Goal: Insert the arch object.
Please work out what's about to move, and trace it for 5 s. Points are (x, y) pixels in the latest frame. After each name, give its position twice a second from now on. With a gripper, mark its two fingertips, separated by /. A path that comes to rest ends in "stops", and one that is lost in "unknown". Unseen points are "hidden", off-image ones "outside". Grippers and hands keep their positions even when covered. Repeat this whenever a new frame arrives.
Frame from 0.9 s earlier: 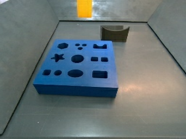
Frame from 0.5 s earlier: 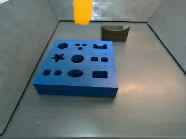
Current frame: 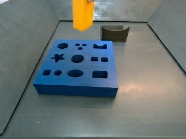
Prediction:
orange arch block: (83, 11) (84, 11) (91, 15) (95, 20) (104, 30) (104, 31) (101, 31) (102, 32) (101, 32) (102, 33) (102, 41)
gripper: (93, 1)/outside (91, 7)/(81, 2) (95, 13)/(89, 8) (96, 20)/(94, 15) (104, 31)/(105, 26) (105, 32)/(105, 27) (101, 32)/(101, 27) (102, 33)/(102, 28) (102, 34)/(102, 28) (101, 34)/(102, 29) (102, 44)/(102, 38)

